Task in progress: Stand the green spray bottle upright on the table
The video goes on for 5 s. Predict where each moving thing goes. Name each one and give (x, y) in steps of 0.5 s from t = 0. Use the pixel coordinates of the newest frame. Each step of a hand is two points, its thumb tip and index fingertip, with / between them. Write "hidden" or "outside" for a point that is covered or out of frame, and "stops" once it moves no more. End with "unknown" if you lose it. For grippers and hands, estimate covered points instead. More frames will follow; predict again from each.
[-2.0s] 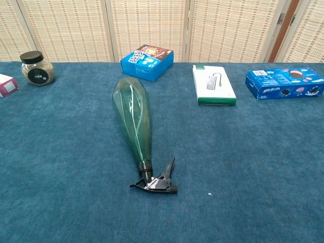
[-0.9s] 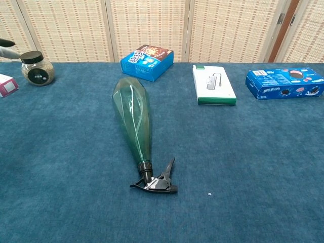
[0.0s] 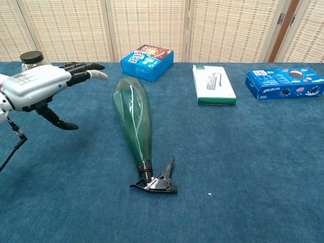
green spray bottle: (139, 133) (139, 133) (139, 133) (146, 131) (152, 129) (153, 129) (153, 129) (157, 128) (163, 126) stops
left robot hand: (78, 127)/(108, 78) (102, 123)/(131, 74) (117, 126)/(150, 79) (135, 128)/(170, 83) (154, 130)/(191, 83) (160, 132)/(197, 84) (144, 134)/(182, 88) (151, 136)/(188, 91) (161, 134)/(198, 87) (140, 126)/(176, 75) (62, 119)/(97, 65)

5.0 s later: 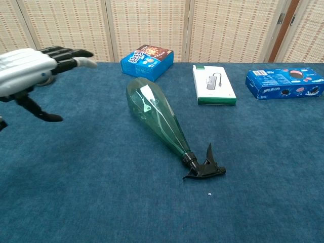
left robot hand: (62, 119)/(97, 65) (0, 122)/(7, 64) outside outside outside outside outside outside outside outside outside
right robot hand: outside outside (267, 60)/(244, 0) (219, 56)/(192, 11) (190, 34)/(162, 26) (173, 37)/(146, 39) (166, 53)/(142, 61) (164, 64)/(143, 79) (156, 71)/(137, 87) (147, 78)/(131, 95) (147, 85)/(136, 100)

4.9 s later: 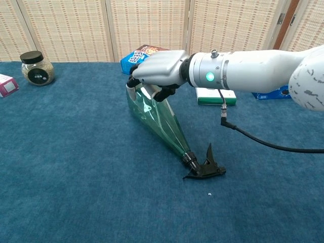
green spray bottle: (165, 125) (176, 131) (197, 141) (213, 149) (216, 150) stops
right robot hand: (145, 85)/(133, 100) (157, 87)/(149, 102) (182, 89)/(173, 105) (207, 91)/(197, 107) (221, 77)/(206, 93) (243, 94)/(206, 70) (262, 125)/(208, 90) (263, 144)/(206, 116) (254, 146)/(200, 123) (245, 158)/(190, 136) (238, 166)/(187, 145)

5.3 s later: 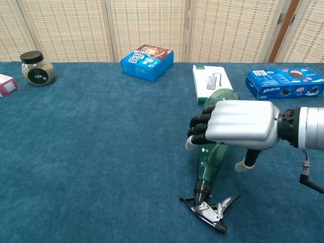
green spray bottle: (217, 150) (218, 151) (221, 152) (226, 145) (239, 126) (255, 101) (272, 72) (281, 82) (279, 85) (274, 84) (271, 85)
right robot hand: (236, 168)/(188, 149) (230, 169)/(190, 152) (228, 167)/(198, 152) (230, 161)/(207, 143) (242, 138)/(224, 117) (259, 110)/(245, 87) (283, 74)/(275, 54) (304, 69)/(304, 53) (296, 76)/(302, 57) (286, 82)/(292, 58) (283, 92)/(288, 61)

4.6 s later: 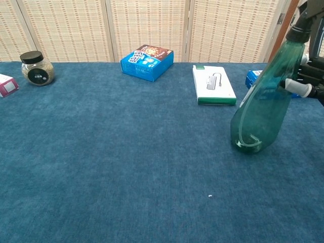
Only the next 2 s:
right robot hand: (285, 84)/(291, 59) (282, 94)/(287, 62) (300, 94)/(302, 51) outside outside

